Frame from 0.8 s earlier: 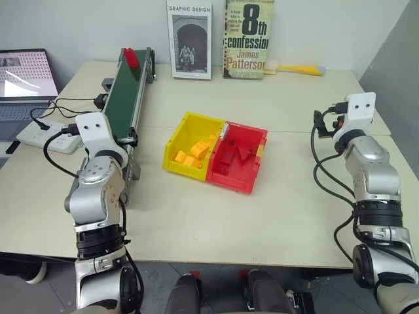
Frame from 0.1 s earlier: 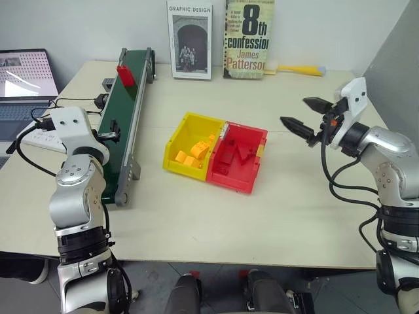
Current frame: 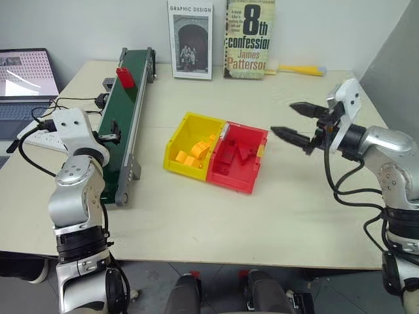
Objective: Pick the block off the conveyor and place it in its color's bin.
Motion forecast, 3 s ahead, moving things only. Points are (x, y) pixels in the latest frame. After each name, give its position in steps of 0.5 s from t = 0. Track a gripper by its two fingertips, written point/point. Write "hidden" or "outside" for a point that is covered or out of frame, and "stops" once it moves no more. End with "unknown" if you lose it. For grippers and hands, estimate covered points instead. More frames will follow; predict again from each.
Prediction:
red block: (125, 78) (121, 93) (116, 111) (111, 130) (112, 128) (191, 110) (233, 145)
left gripper: (88, 125)/(115, 121) (91, 126)/(117, 123) (95, 128)/(121, 124) (104, 132)/(121, 129) (109, 124)/(123, 121) (196, 105)/(208, 108) (244, 122)/(255, 136)
right gripper: (270, 128)/(289, 105) (261, 144)/(275, 117) (257, 151)/(269, 123) (260, 150)/(273, 122) (265, 144)/(278, 117) (284, 155)/(302, 127) (286, 164)/(308, 135)

